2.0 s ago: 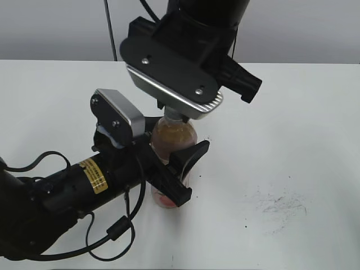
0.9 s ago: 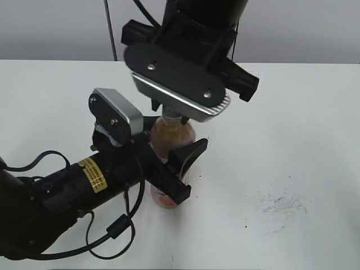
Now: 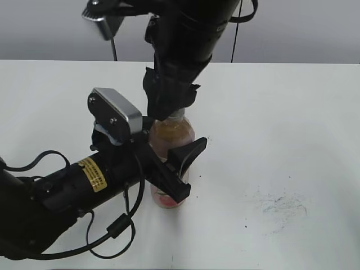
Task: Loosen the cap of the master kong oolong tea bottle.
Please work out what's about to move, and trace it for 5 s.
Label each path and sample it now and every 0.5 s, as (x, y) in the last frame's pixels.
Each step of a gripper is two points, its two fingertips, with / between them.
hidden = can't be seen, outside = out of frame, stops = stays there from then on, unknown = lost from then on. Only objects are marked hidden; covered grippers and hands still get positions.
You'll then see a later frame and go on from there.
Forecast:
white bottle cap: (174, 106) (174, 106) (173, 107) (172, 106) (174, 108) (174, 105) (174, 104) (173, 100) (176, 81) (210, 62) hidden
robot's right gripper: (159, 112)/(167, 83) (162, 118)/(185, 100) (169, 114)/(181, 103) (180, 116)/(172, 100) (184, 111)/(164, 103) (181, 105)/(161, 105) (178, 101)/(159, 103) (180, 100)/(160, 102) (177, 81)/(156, 81) (239, 73)/(224, 62) (269, 146)/(273, 136)

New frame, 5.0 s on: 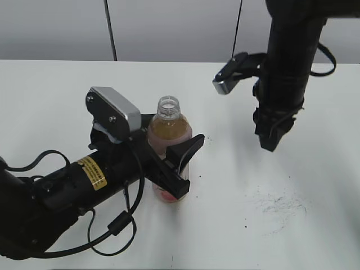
robot's left gripper: (179, 120)/(199, 136) (179, 120)/(199, 136) (179, 120)/(199, 136) (179, 120)/(199, 136) (180, 120)/(200, 136) (176, 118)/(201, 138) (174, 117)/(200, 136) (170, 113)/(197, 134) (167, 85)/(196, 105) (158, 59)/(190, 80) (130, 48)/(164, 73)
robot's right gripper: (269, 146)/(273, 136) (291, 197)/(299, 187) (281, 189)/(292, 182) (273, 201)/(296, 187) (282, 165)/(309, 151) (284, 153)/(312, 139) (284, 153)/(311, 139) (283, 153)/(311, 139) (283, 153)/(311, 139) (284, 154)/(312, 140) (288, 156)/(316, 141)

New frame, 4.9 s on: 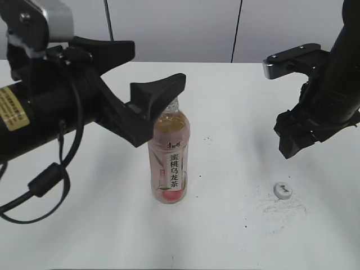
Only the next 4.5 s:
robot's left gripper: (141, 49)/(174, 72) (61, 78)/(93, 108) outside outside stops
robot's right gripper: (287, 155)/(315, 141) (309, 163)/(338, 146) outside outside outside stops

